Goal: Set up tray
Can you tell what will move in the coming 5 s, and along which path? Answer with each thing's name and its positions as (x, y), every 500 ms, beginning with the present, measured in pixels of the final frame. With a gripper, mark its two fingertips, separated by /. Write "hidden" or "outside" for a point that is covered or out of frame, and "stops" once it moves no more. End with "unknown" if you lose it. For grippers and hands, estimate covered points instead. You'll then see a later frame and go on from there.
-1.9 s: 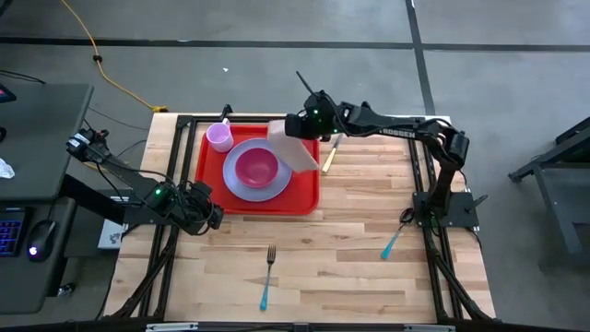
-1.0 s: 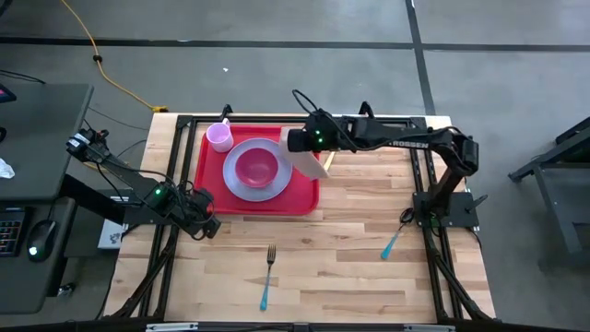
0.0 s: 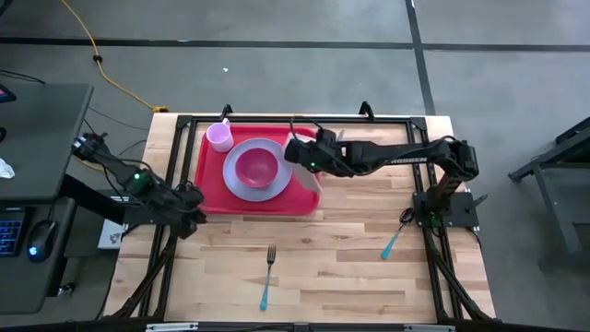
white folded napkin: (301, 164) (300, 177) stops
robot's right gripper: (300, 153)/(300, 153) (298, 161)/(298, 161) (305, 163)/(305, 163) (315, 165)/(315, 165) (309, 167)/(309, 167) (311, 165)/(311, 165) (308, 167)/(308, 167) (309, 162)/(309, 162) (306, 166)/(306, 166) (311, 169)/(311, 169) (310, 171)/(310, 171)

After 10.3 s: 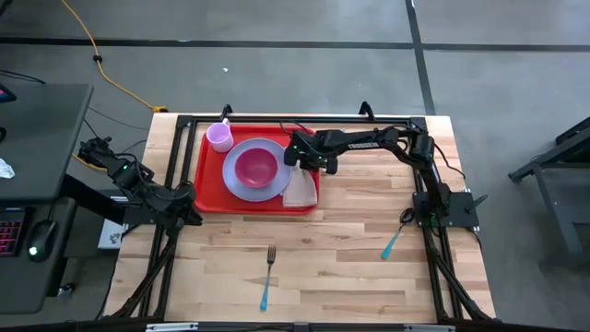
robot's left gripper: (200, 222)/(200, 227) (200, 222)/(200, 227) (200, 222)/(200, 227) (200, 222)/(200, 227) (200, 222)/(200, 227) (202, 220)/(201, 225) (205, 222)/(205, 226) (207, 224)/(207, 227) (209, 231)/(209, 234) (218, 240)/(218, 243) (230, 245)/(231, 248)
robot's right gripper: (303, 170)/(303, 170) (303, 169)/(303, 169) (300, 168)/(305, 170) (301, 165)/(310, 167) (307, 151)/(317, 153) (303, 146)/(313, 146) (296, 159)/(303, 155) (291, 173)/(297, 168) (297, 178)/(303, 171) (331, 185)/(338, 175) (348, 207)/(354, 198)

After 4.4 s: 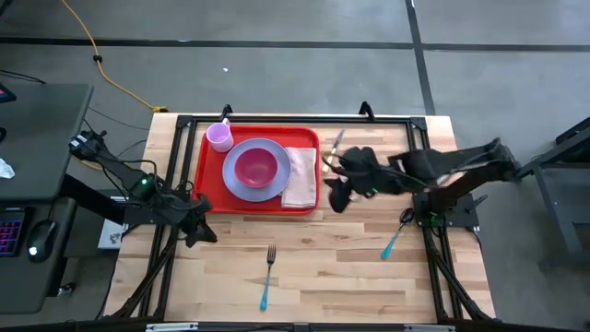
robot's left gripper: (215, 238)/(216, 242) (226, 246)/(227, 249) (242, 244)/(244, 246) (255, 254)/(259, 257) (261, 261)/(266, 264) (268, 270)/(274, 271) (263, 269)/(269, 270) (263, 272)/(269, 272) (267, 271)/(273, 271) (264, 272)/(270, 272) (263, 274)/(269, 274)
robot's right gripper: (324, 180)/(331, 171) (347, 204)/(354, 195) (353, 210)/(356, 201) (361, 208)/(362, 199) (360, 208)/(362, 200) (360, 214)/(361, 204) stops

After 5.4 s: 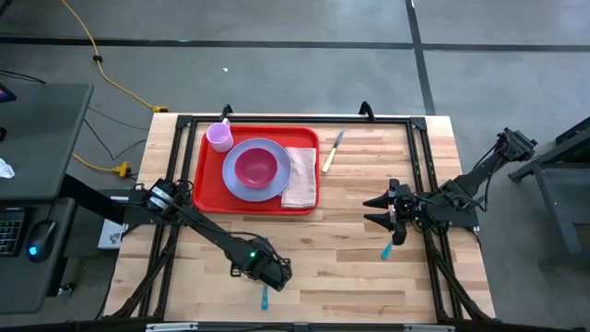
fork with teal handle: (266, 278) (266, 278) (265, 278) (268, 272) (277, 257) (291, 231) (306, 192) (312, 172) (307, 170) (302, 171) (302, 175)
robot's left gripper: (262, 273)/(268, 273) (262, 272)/(268, 272) (264, 270)/(265, 270) (266, 264)/(266, 264) (278, 253)/(278, 253) (293, 225)/(293, 225) (306, 186)/(306, 186) (312, 167)/(312, 167) (308, 167)/(308, 167) (302, 168)/(302, 168) (302, 174)/(303, 174)

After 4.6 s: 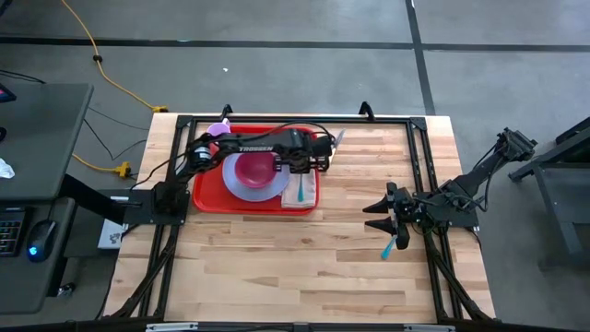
robot's left gripper: (301, 170)/(302, 170) (301, 174)/(302, 174) (302, 174)/(303, 174) (302, 174)/(303, 174) (301, 174)/(306, 174) (301, 175)/(307, 175) (300, 164)/(306, 164) (280, 177)/(286, 179) (266, 192)/(272, 196) (254, 191)/(260, 196) (237, 184)/(242, 188)

